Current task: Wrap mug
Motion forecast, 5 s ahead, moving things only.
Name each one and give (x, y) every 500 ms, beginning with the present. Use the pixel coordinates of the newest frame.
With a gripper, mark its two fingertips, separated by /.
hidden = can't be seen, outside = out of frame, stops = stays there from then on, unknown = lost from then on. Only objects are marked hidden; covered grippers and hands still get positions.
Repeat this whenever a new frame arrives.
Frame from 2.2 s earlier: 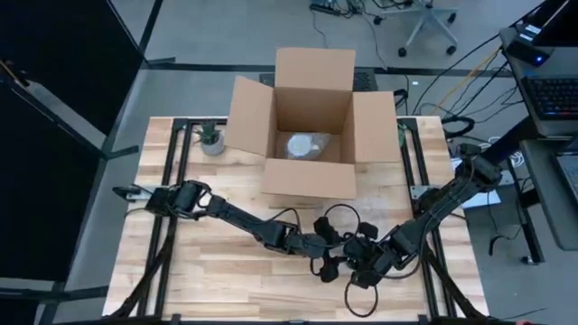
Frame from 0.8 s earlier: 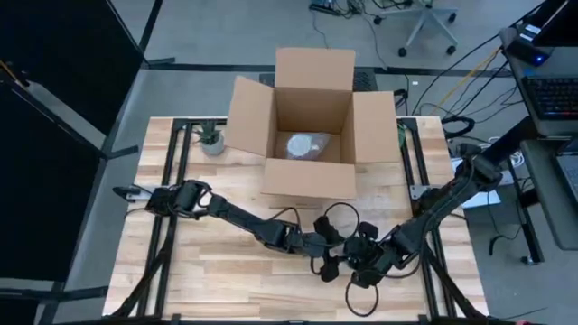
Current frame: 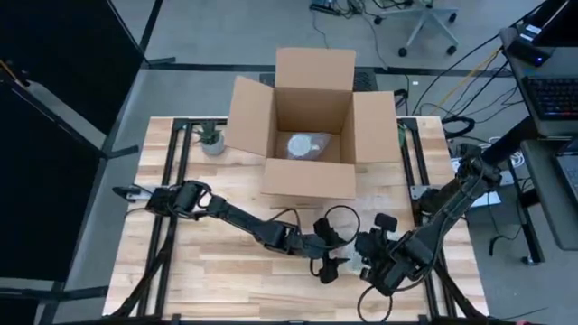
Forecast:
pale blue mug: (359, 260) (359, 260) (358, 261) (357, 262) (355, 264) (354, 265) (354, 265) (354, 266) stops
clear bubble wrap sheet: (359, 240) (357, 240) (356, 239) (352, 239) (345, 241) (344, 242) (346, 242) (353, 243) (358, 245) stops
left gripper: (349, 242)/(350, 259) (334, 233)/(336, 249) (319, 224)/(321, 240) (314, 206)/(319, 221) (322, 199)/(324, 208) (326, 203)/(327, 207) (327, 211)/(328, 214) (340, 231)/(340, 234) (346, 249)/(346, 251) (344, 259)/(344, 261) (344, 258)/(344, 260)
right gripper: (360, 261)/(360, 244) (357, 260)/(358, 246) (354, 259)/(355, 249) (352, 259)/(354, 252) (350, 262)/(352, 256) (350, 263)/(351, 256) (349, 264)/(350, 257) (349, 265)/(351, 258) (349, 265)/(351, 258) (347, 266)/(349, 255) (347, 266)/(350, 250)

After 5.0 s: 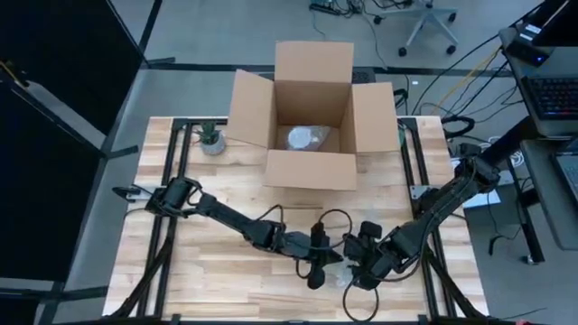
right gripper: (347, 266)/(350, 250) (351, 268)/(354, 250) (359, 275)/(363, 255) (357, 279)/(361, 259) (364, 288)/(368, 267) (360, 286)/(364, 266) (365, 292)/(368, 272) (357, 284)/(360, 265) (348, 276)/(353, 258) (342, 271)/(347, 252) (343, 274)/(347, 255)

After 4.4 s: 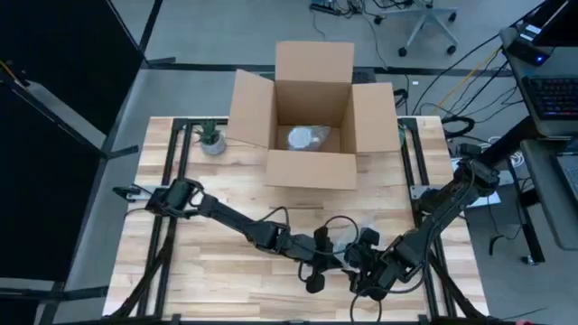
left gripper: (344, 265)/(343, 267) (344, 264)/(343, 267) (344, 263)/(343, 266) (344, 262)/(343, 265) (344, 260)/(343, 265) (339, 258)/(336, 271) (318, 255)/(316, 270) (332, 252)/(330, 266) (340, 248)/(335, 262) stops

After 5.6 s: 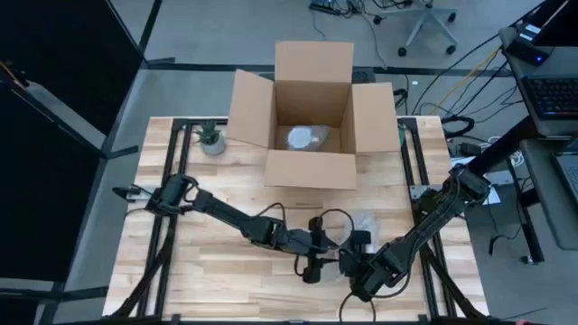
left gripper: (340, 246)/(340, 260) (345, 241)/(343, 256) (347, 244)/(346, 258) (350, 246)/(349, 260) (349, 245)/(348, 260) (347, 245)/(345, 259) (343, 247)/(341, 260) (342, 247)/(340, 260) (341, 247)/(340, 260) (342, 242)/(341, 255) (343, 234)/(342, 248)
right gripper: (341, 264)/(343, 255) (340, 264)/(342, 255) (347, 266)/(348, 251) (354, 269)/(353, 247) (346, 274)/(348, 255) (341, 264)/(342, 252) stops

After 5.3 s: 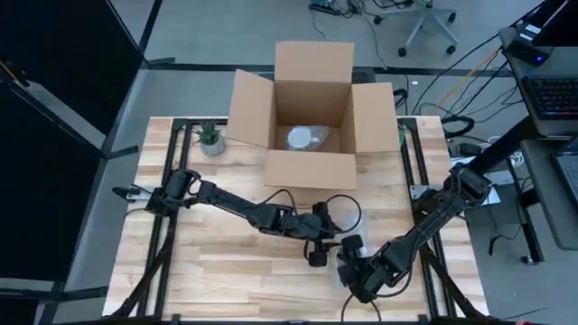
left gripper: (343, 230)/(343, 245) (343, 240)/(342, 255) (343, 247)/(340, 263) stops

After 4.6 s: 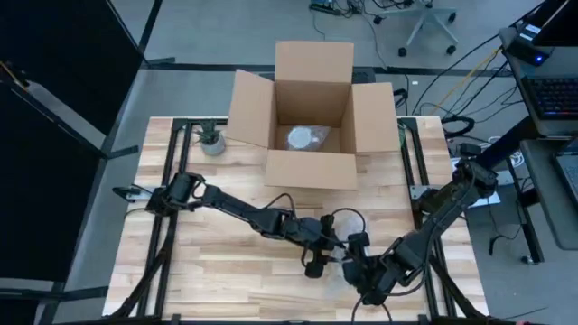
right gripper: (344, 267)/(344, 253) (345, 270)/(343, 256) (348, 277)/(344, 256) (346, 282)/(343, 260) (337, 275)/(336, 256) (336, 275)/(335, 257) (335, 274)/(335, 255) (338, 274)/(334, 254) (349, 270)/(345, 249) (360, 266)/(355, 244) (365, 260)/(361, 237)

